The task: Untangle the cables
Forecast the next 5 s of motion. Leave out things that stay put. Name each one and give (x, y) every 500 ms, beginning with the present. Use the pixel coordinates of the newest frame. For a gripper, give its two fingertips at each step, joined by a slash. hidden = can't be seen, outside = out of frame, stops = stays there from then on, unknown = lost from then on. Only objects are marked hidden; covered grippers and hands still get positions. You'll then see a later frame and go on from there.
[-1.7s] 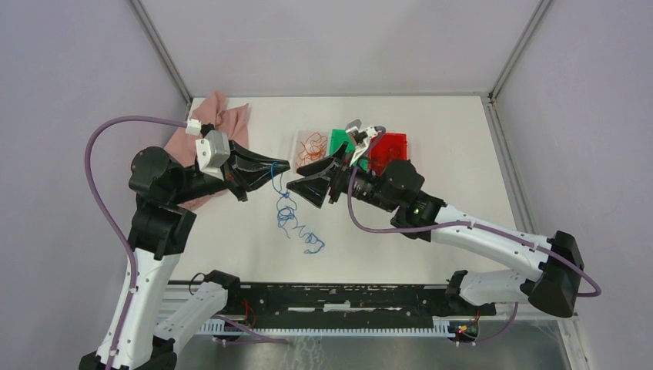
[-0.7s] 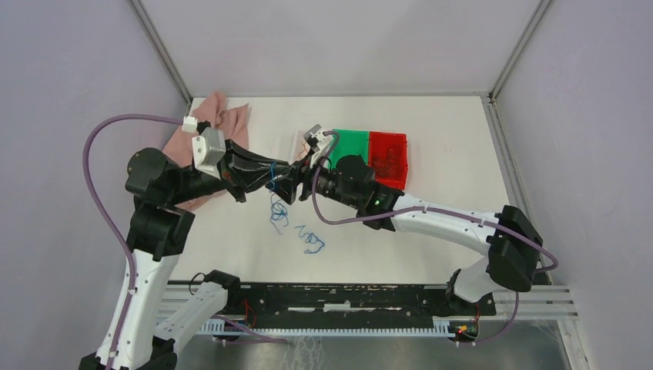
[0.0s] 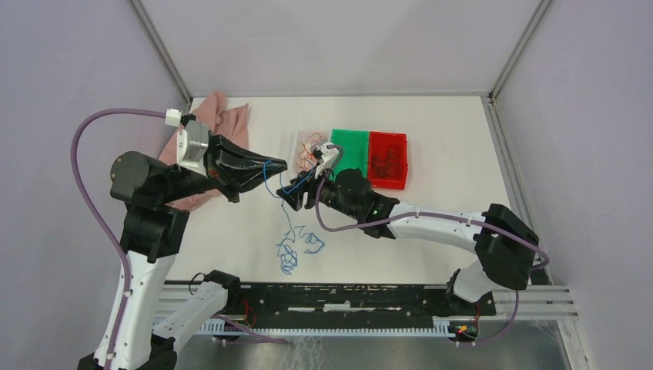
thin blue cable: (284, 201) (287, 198) (287, 192) (283, 185) (280, 180) (284, 185) (282, 185) (278, 176) (274, 165) (263, 147) (251, 113)
thin blue cable: (288, 257) (296, 246) (296, 236) (291, 225) (287, 216) (292, 233) (286, 237) (280, 224) (278, 227) (262, 223) (267, 224)
robot's left gripper: (288, 162)/(288, 162) (288, 162)/(288, 162) (287, 159)/(287, 159) (287, 155)/(287, 155) (285, 152)/(285, 152) (285, 151)/(285, 151) (286, 149)/(286, 149) (285, 146)/(285, 146) (280, 125)/(280, 125) (268, 91)/(268, 91) (259, 49)/(259, 49)
robot's right gripper: (277, 190)/(290, 181) (297, 191)/(310, 180) (302, 209)/(308, 192) (272, 203)/(275, 190) (273, 200)/(277, 193) (296, 200)/(303, 187) (283, 216)/(287, 202) (266, 207)/(268, 202) (263, 208)/(265, 203) (262, 216)/(264, 213) (264, 218)/(266, 215)

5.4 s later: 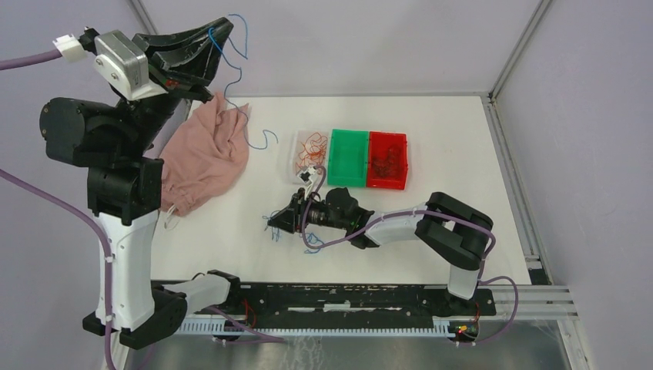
thin blue cable: (241, 82) (270, 134) (304, 148) (333, 120) (344, 119) (346, 137) (348, 156) stops
thin blue cable: (272, 226) (281, 245) stops
robot's left gripper: (231, 18)/(231, 18) (269, 72)/(269, 72) (313, 91)/(313, 91) (339, 93)/(339, 93) (352, 95)/(352, 95) (355, 113)/(355, 113) (351, 142)/(351, 142) (356, 142)/(356, 143) (345, 143)/(350, 156) (305, 106)/(317, 128) (269, 133)/(284, 152)
robot's right gripper: (268, 222)/(271, 219) (287, 208)/(293, 202) (336, 169)/(350, 164) (362, 159)/(377, 158) (372, 156)/(384, 156) (380, 157)/(392, 157) (381, 161)/(392, 161) (381, 161)/(392, 162) (382, 164)/(393, 164) (337, 183)/(350, 179) (307, 242)/(313, 237)

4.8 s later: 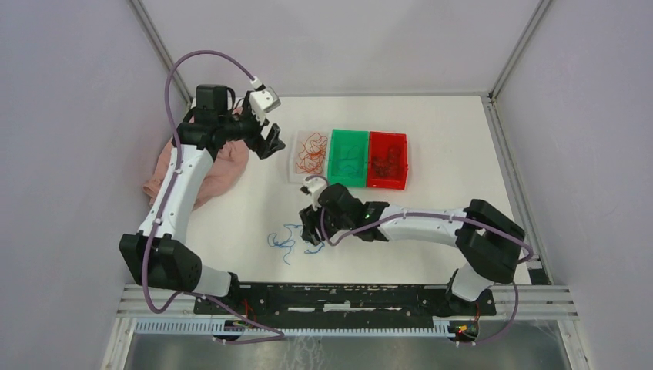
thin blue cable: (283, 243) (283, 243) (283, 243) (283, 243) (283, 243) (283, 243) (283, 243) (283, 243) (282, 243) (281, 242) (287, 228)
thin blue cable: (311, 240) (310, 234) (313, 224) (315, 213) (317, 203) hidden hidden (346, 162) stops
robot's left gripper: (271, 124)/(286, 145) (262, 139)/(279, 154) (260, 138)/(278, 152) (260, 141)/(278, 155) (260, 143)/(278, 157) (260, 143)/(280, 159) (254, 139)/(275, 153) (246, 136)/(269, 148) (248, 137)/(270, 150) stops
robot's right gripper: (304, 235)/(316, 224) (315, 230)/(315, 230) (312, 223)/(329, 212) (315, 230)/(316, 229) (324, 197)/(324, 197) (350, 143)/(351, 142) (335, 158)/(350, 150) (288, 228)/(301, 215) (288, 232)/(292, 227) (280, 227)/(287, 221) (290, 213)/(290, 213)

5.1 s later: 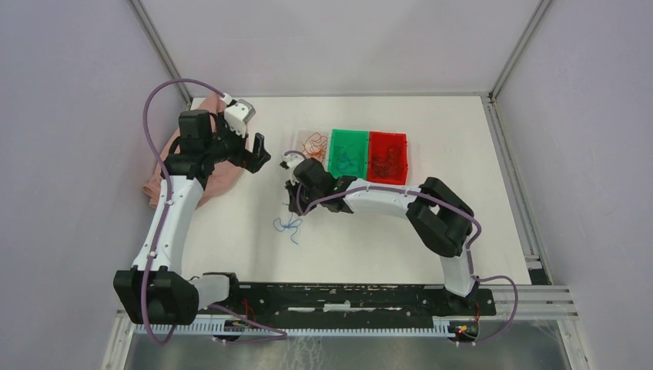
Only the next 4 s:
thin blue cable: (289, 225) (307, 199) (327, 179) (348, 159) stops
robot's left gripper: (247, 142)/(270, 155) (246, 142)/(269, 155) (248, 143)/(271, 155) (247, 146)/(270, 156) (256, 175)/(277, 184) (244, 174)/(268, 178) (236, 176)/(261, 178) stops
robot's right gripper: (290, 209)/(290, 209) (332, 129)/(332, 129) (355, 129)/(355, 129) (348, 139)/(362, 135) (418, 144)/(448, 150) (450, 178)/(479, 187) (434, 177)/(462, 181) (432, 173)/(460, 176) (432, 173)/(460, 176)

